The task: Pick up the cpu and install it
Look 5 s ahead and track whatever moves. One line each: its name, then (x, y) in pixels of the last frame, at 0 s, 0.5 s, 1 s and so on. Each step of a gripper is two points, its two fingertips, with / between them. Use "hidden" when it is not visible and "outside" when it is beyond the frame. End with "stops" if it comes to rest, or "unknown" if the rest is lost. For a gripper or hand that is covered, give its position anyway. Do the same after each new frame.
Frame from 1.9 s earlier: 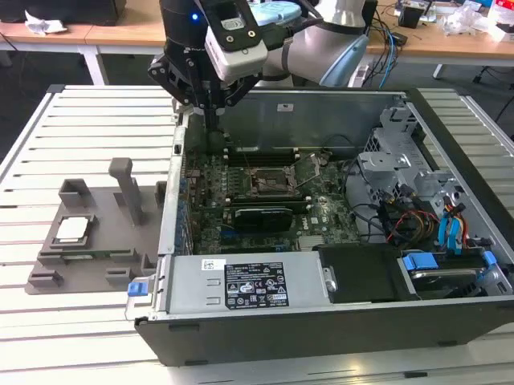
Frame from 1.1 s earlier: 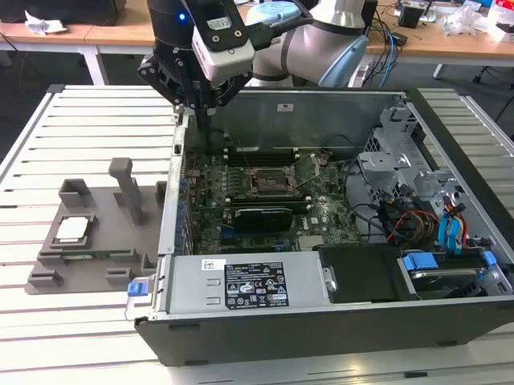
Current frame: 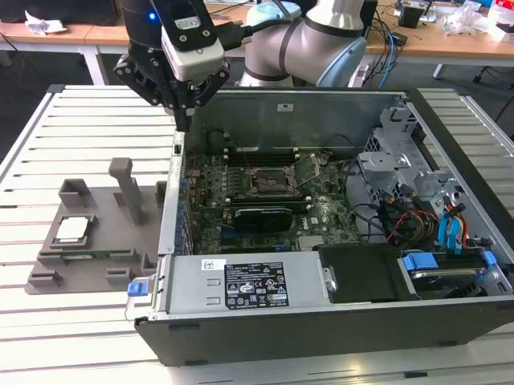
gripper: (185, 129)/(184, 129) (178, 129)/(177, 129) (173, 129)/(172, 129) (166, 130)/(166, 130) (156, 130)/(156, 130) (150, 130)/(150, 130) (145, 130)/(144, 130) (137, 130)/(137, 130) (129, 130)/(129, 130) (121, 130)/(120, 130) (113, 130)/(112, 130)

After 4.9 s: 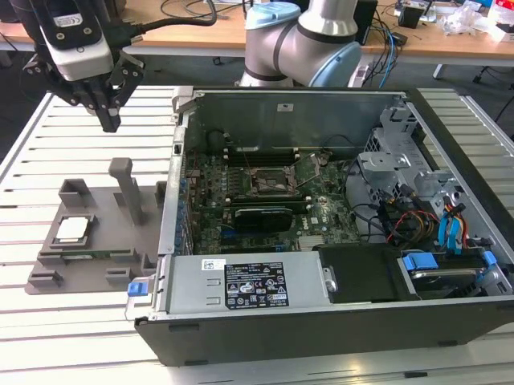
gripper: (116, 130)/(116, 130) (103, 130)/(103, 130) (93, 130)/(92, 130) (81, 131)/(81, 131) (76, 131)/(76, 131) (70, 131)/(70, 131) (64, 131)/(64, 131) (59, 131)/(58, 131) (53, 131)/(53, 131) (46, 131)/(45, 131) (40, 131)/(40, 131)

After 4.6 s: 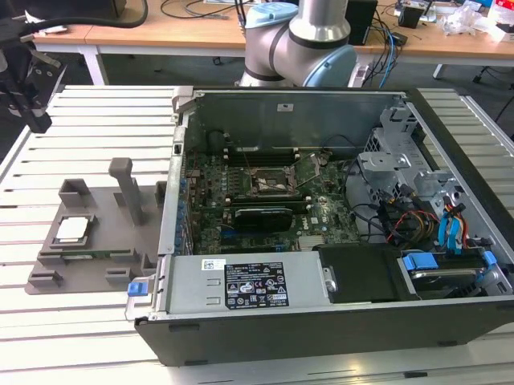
gripper: (44, 131)/(44, 131) (40, 131)/(39, 131) (39, 131)/(38, 131) (38, 131)/(38, 131) (38, 131)/(37, 131) (38, 132)/(37, 132) (52, 131)/(22, 131) (55, 134)/(19, 133) (55, 134)/(19, 134) stops

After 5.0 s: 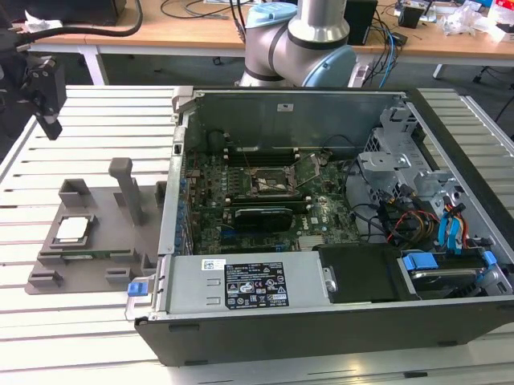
gripper: (57, 138)/(21, 138) (57, 139)/(22, 139) (59, 143)/(24, 143) (60, 144)/(25, 144) (61, 146)/(26, 146) (62, 148)/(27, 148) (63, 149)/(28, 149) (63, 151)/(29, 151) (64, 152)/(30, 152) stops

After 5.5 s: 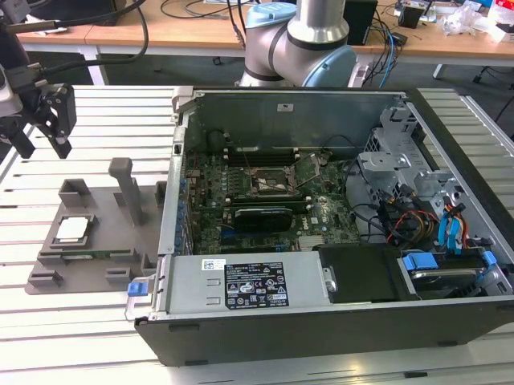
gripper: (66, 156)/(33, 156) (67, 156)/(32, 156) (72, 155)/(25, 155) (74, 159)/(27, 159) (76, 163)/(29, 163) (76, 165)/(30, 165) (77, 167)/(32, 167) (79, 171)/(34, 171) (79, 173)/(33, 174) (79, 173)/(33, 174) (82, 178)/(37, 180)

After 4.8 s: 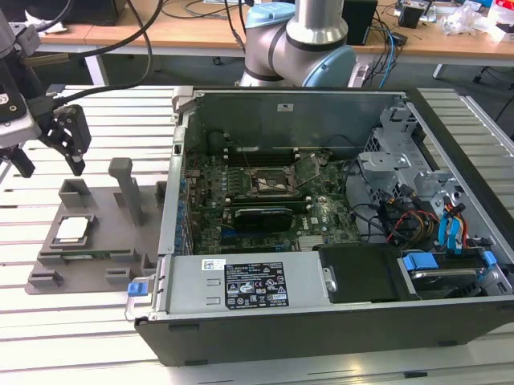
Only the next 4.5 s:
gripper: (80, 174)/(34, 176) (83, 181)/(39, 182) (84, 183)/(40, 184) (85, 185)/(41, 186) (86, 186)/(42, 188) (87, 187)/(43, 189) (87, 189)/(44, 190) (88, 190)/(45, 192) (89, 192)/(46, 194) (90, 194)/(47, 195)

